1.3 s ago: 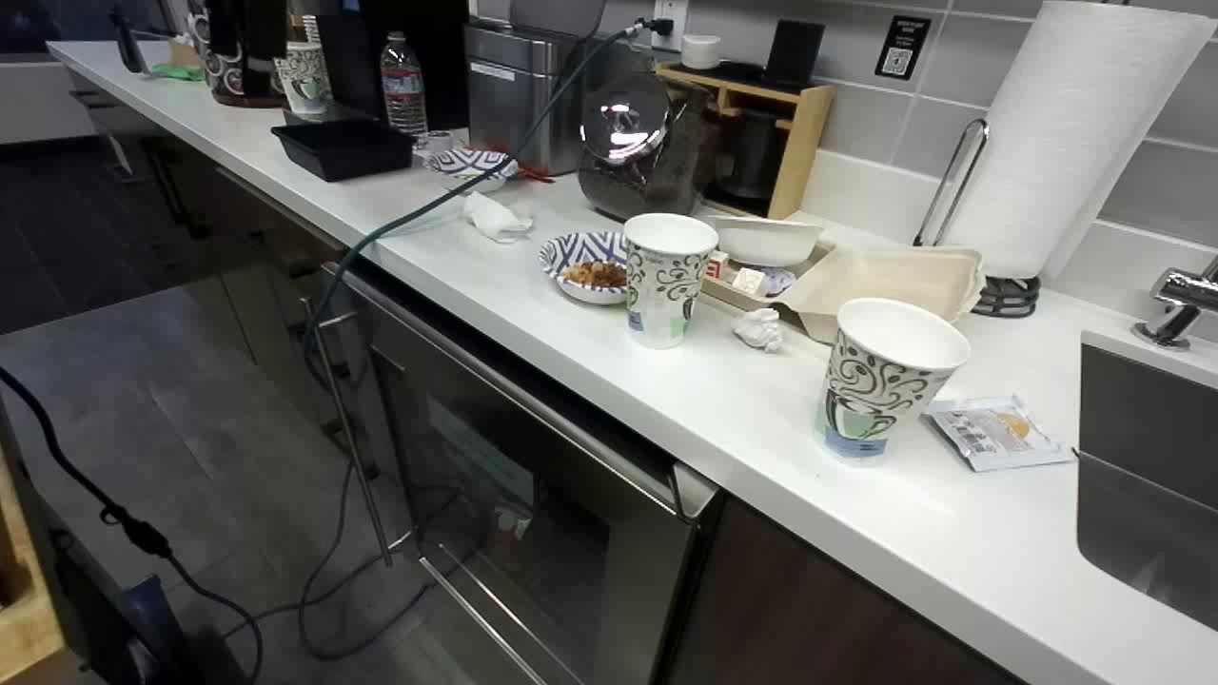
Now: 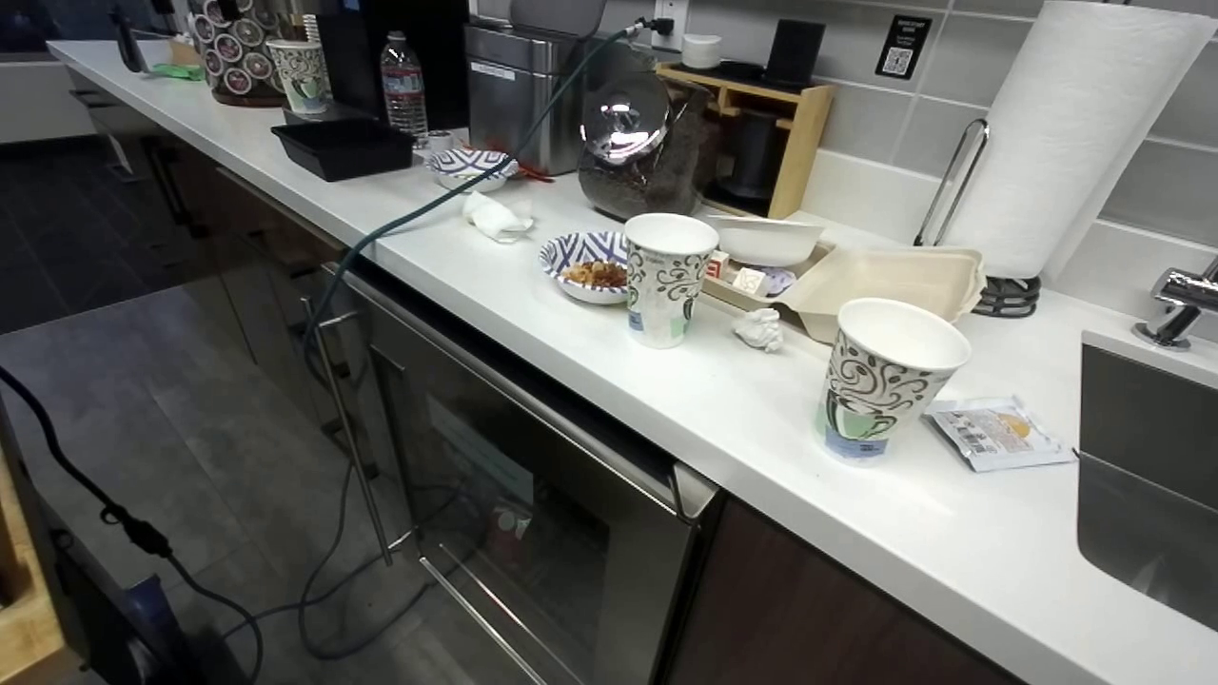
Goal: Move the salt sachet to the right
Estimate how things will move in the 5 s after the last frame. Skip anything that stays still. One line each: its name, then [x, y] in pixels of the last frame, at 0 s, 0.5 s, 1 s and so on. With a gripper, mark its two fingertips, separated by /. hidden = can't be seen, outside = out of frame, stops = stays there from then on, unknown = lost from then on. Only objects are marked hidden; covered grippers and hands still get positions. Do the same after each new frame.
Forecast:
gripper: [233, 22]/[170, 16] [238, 21]/[176, 16] [298, 65]/[240, 72] [335, 100]/[279, 113] [348, 127]/[293, 136] [366, 126]/[314, 138] [380, 140]/[331, 152] [383, 152]/[340, 161] [376, 160]/[354, 164] [361, 164]/[360, 164] [349, 106]/[348, 106]

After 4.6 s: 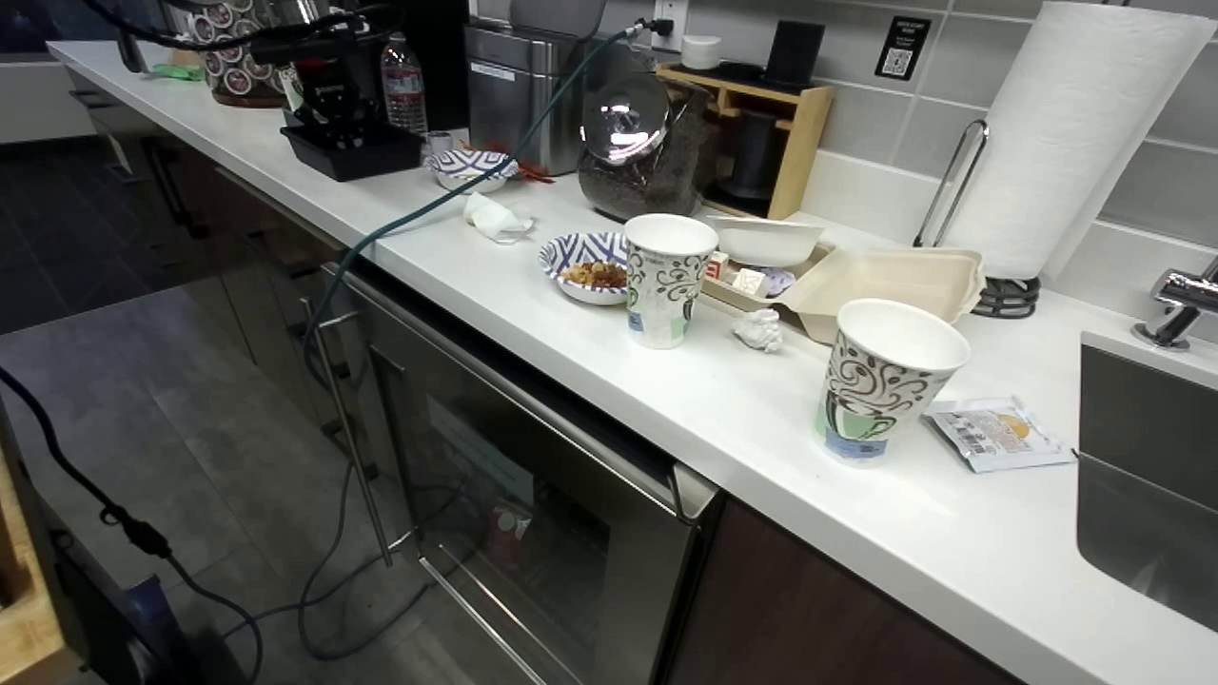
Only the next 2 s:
small white salt sachet: hidden [354, 113] [379, 63] [436, 84] hidden
gripper: [360, 163]/[360, 163] [346, 86]/[346, 86] [371, 43]/[370, 43] [431, 61]/[431, 61] [460, 69]/[440, 75]

